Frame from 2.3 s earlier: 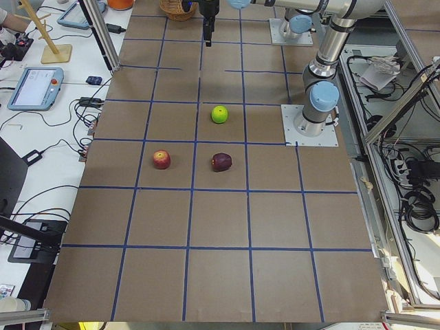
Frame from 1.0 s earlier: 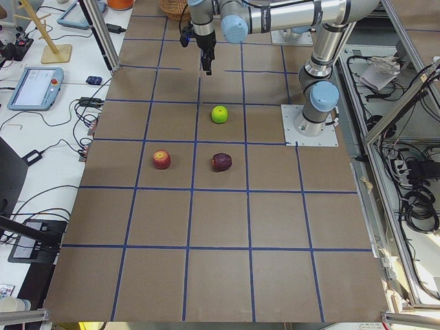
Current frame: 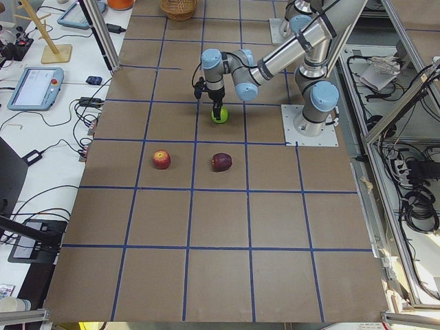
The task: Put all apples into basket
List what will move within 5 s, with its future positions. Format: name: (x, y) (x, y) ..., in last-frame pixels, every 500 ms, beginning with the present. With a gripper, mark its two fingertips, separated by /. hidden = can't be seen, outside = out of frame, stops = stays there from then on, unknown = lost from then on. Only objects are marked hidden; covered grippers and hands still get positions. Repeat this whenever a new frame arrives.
green apple: (219, 114) (216, 112) (211, 100) (201, 71) (200, 69) stops
robot's left gripper: (219, 120)/(221, 107) (219, 122)/(220, 111) (212, 109)/(209, 98) (206, 74)/(199, 66) (206, 69)/(196, 61) (202, 65)/(193, 55) (194, 87)/(193, 74) (203, 127)/(205, 111) (218, 162)/(219, 145) (221, 168)/(223, 151) (220, 171)/(222, 155)
robot's right gripper: outside outside outside outside outside outside (208, 10)/(211, 2) (203, 34)/(206, 25) (202, 53)/(205, 44) (198, 61)/(201, 51) (196, 68)/(198, 59)

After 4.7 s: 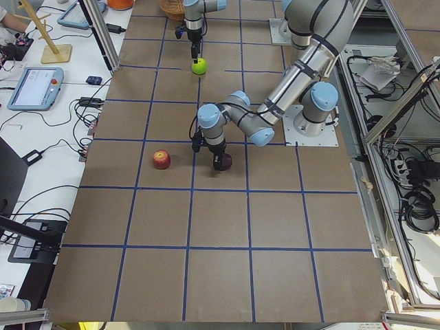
green apple: (199, 66) (199, 66) (196, 62) hidden hidden hidden hidden (179, 0) hidden hidden hidden
dark red apple: (221, 162) (221, 160) (210, 138) (205, 112) (204, 93) (203, 73) hidden hidden hidden (203, 65) (203, 65)
robot's left gripper: (221, 169)/(223, 153) (220, 169)/(221, 155) (209, 146)/(209, 133) (204, 101)/(199, 91) (205, 73)/(199, 65) (206, 71)/(199, 62) (200, 72)/(192, 60) (184, 100)/(181, 86) (164, 135)/(169, 120) (155, 158)/(164, 143) (158, 164)/(167, 150)
robot's right gripper: (197, 64)/(199, 55) (197, 70)/(199, 61) (193, 65)/(195, 57) (181, 22)/(184, 14) outside outside outside outside (180, 19)/(174, 10) (197, 50)/(188, 42) (206, 60)/(197, 53)

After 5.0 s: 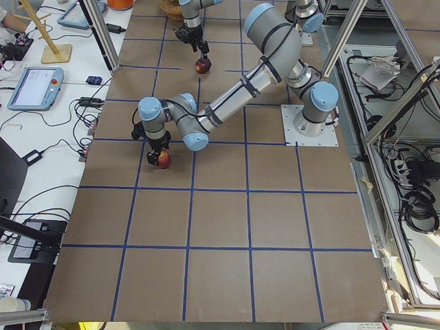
dark red apple: (203, 65) (203, 65) (200, 60) (194, 51) (184, 12) hidden hidden hidden (172, 2) hidden hidden
red and yellow apple: (162, 159) (163, 158) (173, 142) (188, 115) (197, 80) (200, 69) stops
robot's left gripper: (158, 164)/(167, 149) (160, 166)/(167, 153) (170, 155)/(174, 142) (189, 125)/(188, 113) (200, 87)/(195, 78) (209, 71)/(202, 62) (204, 68)/(197, 56) (204, 59)/(199, 47) (212, 53)/(212, 40) (218, 54)/(217, 40) (218, 53)/(217, 39)
robot's right gripper: (206, 59)/(196, 53) (207, 65)/(197, 58) (205, 70)/(196, 64) (197, 61)/(190, 55) (180, 15)/(177, 9) outside (177, 0)/outside outside outside (178, 16)/(177, 8) (183, 38)/(185, 30)

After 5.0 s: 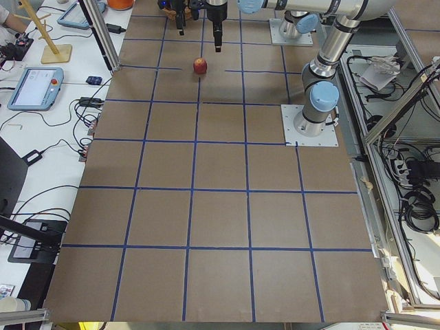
red and yellow apple: (200, 66) (200, 66) (200, 66) (199, 63) (192, 48) (187, 34) hidden hidden (182, 2) stops
robot's right gripper: (182, 37)/(184, 28) (190, 58)/(193, 49) (198, 67)/(200, 58) (200, 71)/(202, 62) (197, 69)/(200, 61) (184, 35)/(188, 28) (183, 5)/outside (182, 1)/outside (180, 6)/outside (182, 6)/outside outside

